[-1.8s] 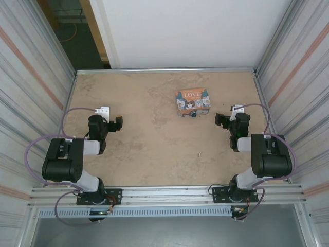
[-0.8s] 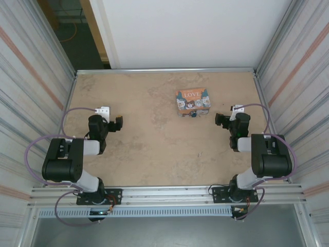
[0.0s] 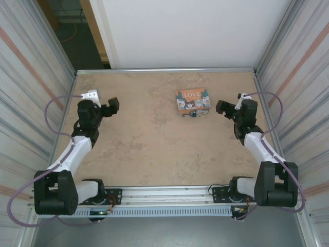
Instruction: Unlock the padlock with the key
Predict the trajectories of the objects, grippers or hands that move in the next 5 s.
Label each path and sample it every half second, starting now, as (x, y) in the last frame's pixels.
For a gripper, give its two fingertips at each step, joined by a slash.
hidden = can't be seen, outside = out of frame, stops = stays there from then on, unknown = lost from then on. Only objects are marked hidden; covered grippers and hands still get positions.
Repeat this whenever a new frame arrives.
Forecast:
orange LOVE tin box: (193, 102) (193, 102) (193, 102) (192, 104) (190, 105) (186, 108) (174, 114) (162, 120) stops
small blue padlock: (193, 114) (193, 114) (193, 114) (192, 116) (190, 118) (186, 120) (172, 126) (158, 133) stops
robot's left gripper: (98, 102)/(115, 99) (129, 104)/(142, 100) (161, 105)/(173, 101) (176, 105)/(187, 101) (178, 105)/(189, 101) (170, 112)/(182, 108) (151, 119)/(163, 114) (147, 116)/(159, 111) (138, 109)/(149, 103) (128, 127)/(141, 124) (125, 133)/(138, 129)
robot's right gripper: (221, 103)/(237, 107) (211, 103)/(224, 109) (205, 99)/(217, 106) (201, 96)/(212, 103) (197, 97)/(208, 102) (188, 105)/(200, 109) (169, 119)/(182, 121) (163, 127)/(177, 129) (175, 125)/(191, 126) (194, 145)/(206, 146) (195, 152)/(202, 152)

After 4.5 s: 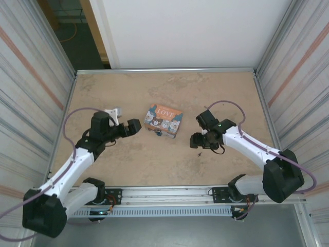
small silver key: (199, 154) hidden hidden hidden hidden hidden (184, 119) (170, 121) (167, 122) stops
robot's left gripper: (128, 126)/(141, 123) (125, 133)/(138, 129) (125, 134)/(138, 130) (125, 134)/(138, 130) (125, 134)/(138, 131) (130, 128)/(140, 123) (138, 118)/(144, 114) (156, 112)/(159, 113) (163, 121)/(166, 122) (167, 123)/(170, 124) (168, 123)/(169, 123)
robot's right gripper: (193, 145)/(206, 145) (195, 151)/(202, 152) (197, 155)/(201, 155) (199, 156)/(201, 156) (201, 152)/(201, 152) (196, 133)/(196, 133) (184, 122)/(184, 122) (172, 125)/(172, 125) (170, 129)/(170, 128) stops

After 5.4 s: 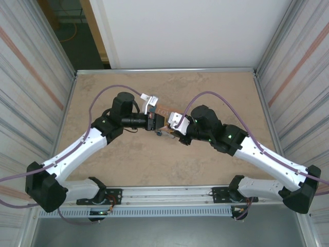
small silver key: (168, 122) (162, 113) (161, 112) (161, 112) (161, 112) (162, 114) (163, 115) (165, 116) (168, 119) (171, 121) (170, 122)
robot's left gripper: (169, 122)/(169, 122) (160, 112)/(161, 112) (161, 109)/(161, 109) (161, 109)/(161, 109) (161, 109)/(161, 109) (161, 109)/(161, 109) (160, 109)/(160, 109) (156, 109)/(157, 112) (142, 119)/(150, 125) (140, 131)/(150, 134) (146, 133)/(155, 132)
robot's right gripper: (170, 128)/(170, 127) (180, 122)/(185, 115) (169, 117)/(172, 112) (162, 114)/(163, 111) (161, 115)/(162, 112) (161, 114)/(161, 112) (161, 113)/(161, 113) (164, 118)/(164, 118) (173, 119)/(174, 119) (171, 122)/(171, 122) (171, 124)/(171, 124)

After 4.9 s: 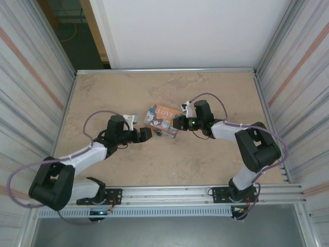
orange LOVE tin box: (163, 120) (163, 120) (166, 118) (165, 118) (166, 117) (166, 117) (167, 116) (167, 115) (168, 115) (168, 117) (168, 119)
small blue padlock: (159, 133) (159, 133) (159, 129) (159, 129) (159, 128) (159, 128) hidden hidden hidden hidden (164, 129)
robot's left gripper: (145, 134)/(153, 133) (149, 126)/(156, 125) (151, 122)/(158, 120) (150, 128)/(158, 129) (153, 130)/(160, 132) (156, 127)/(161, 129) (158, 127)/(163, 128) (160, 126)/(165, 128) (161, 127)/(165, 128) (162, 127)/(164, 127) (164, 130)/(166, 130)

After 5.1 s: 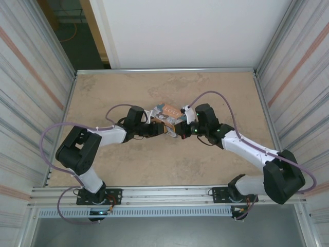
small silver key: (172, 127) (174, 139) (172, 142) (171, 141) (171, 139) (170, 138) (170, 137) (169, 136) (169, 136) stops
robot's right gripper: (173, 127)/(174, 127) (175, 143)/(175, 142) (173, 145)/(174, 145) (173, 143)/(173, 143) (172, 141)/(172, 141) (172, 140)/(172, 140) (172, 138)/(172, 138) (172, 138)/(172, 138) (171, 138)/(172, 138) (171, 137)/(171, 137) (169, 136)/(169, 136)

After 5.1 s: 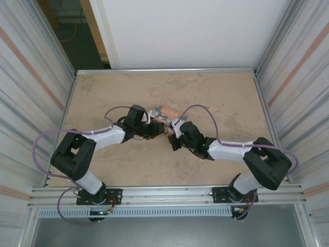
small blue padlock: (166, 130) (164, 128) (166, 130) (168, 133) (166, 135) (164, 136) (162, 137) stops
small silver key: (167, 134) (166, 132) (167, 134) (169, 136) (168, 137) (166, 139) (165, 140) stops
robot's left gripper: (164, 133)/(167, 132) (163, 131)/(166, 130) (165, 133)/(167, 132) (165, 136)/(169, 134) (153, 129)/(158, 126) (142, 135)/(147, 130) (144, 139)/(147, 133) (147, 140)/(149, 133) (152, 139)/(154, 132) (157, 139)/(159, 134) (160, 137)/(161, 133)

